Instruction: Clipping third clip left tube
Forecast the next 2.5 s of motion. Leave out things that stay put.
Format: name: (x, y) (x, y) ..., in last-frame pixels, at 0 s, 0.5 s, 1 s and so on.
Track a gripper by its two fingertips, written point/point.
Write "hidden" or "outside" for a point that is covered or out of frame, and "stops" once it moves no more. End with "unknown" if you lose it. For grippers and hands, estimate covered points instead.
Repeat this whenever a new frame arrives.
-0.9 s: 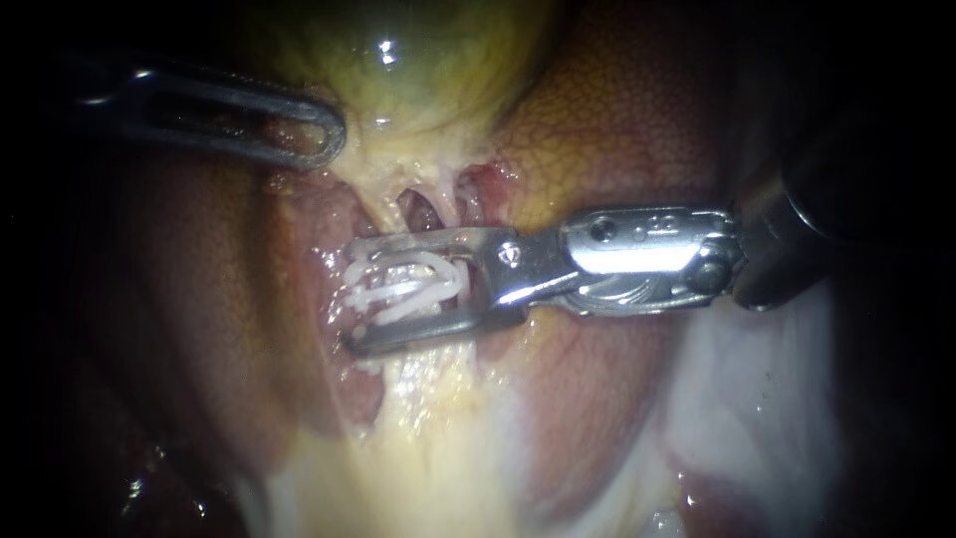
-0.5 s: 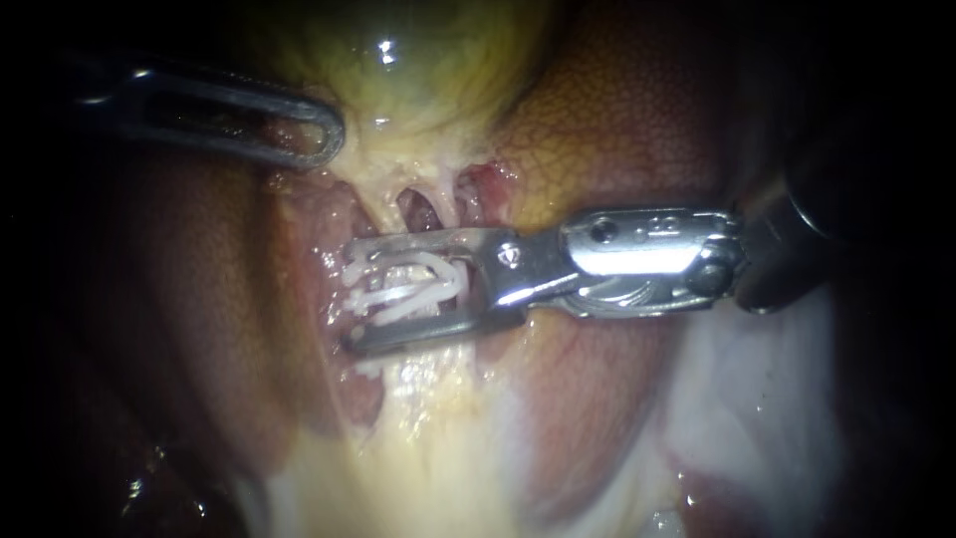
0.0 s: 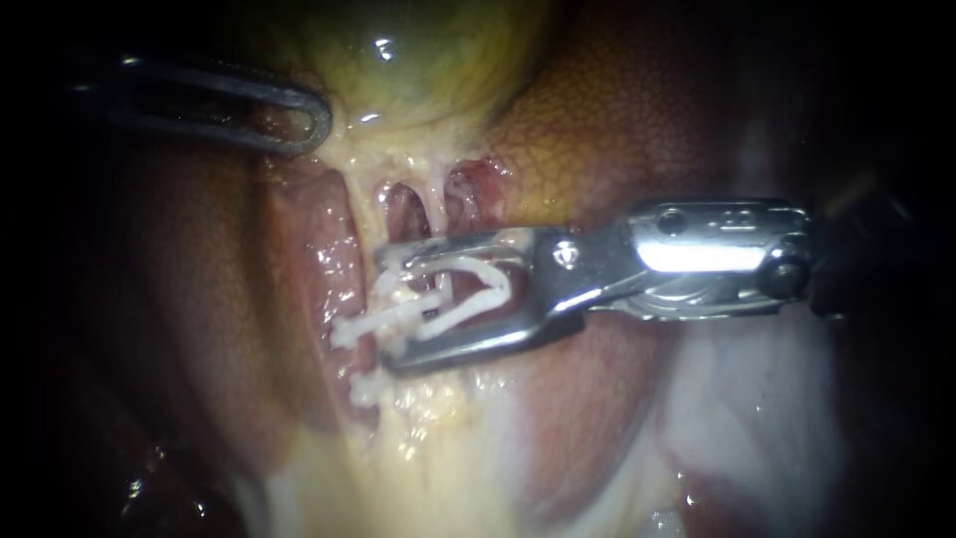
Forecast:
white surgical clip: (444, 302) (484, 287) (459, 278) (435, 269) (390, 238) (370, 206)
right gripper: (379, 256)/(384, 360) (426, 244)/(436, 344) (407, 238)/(408, 331) (388, 233)/(381, 318) (329, 208)/(341, 286) (302, 191)/(314, 248)

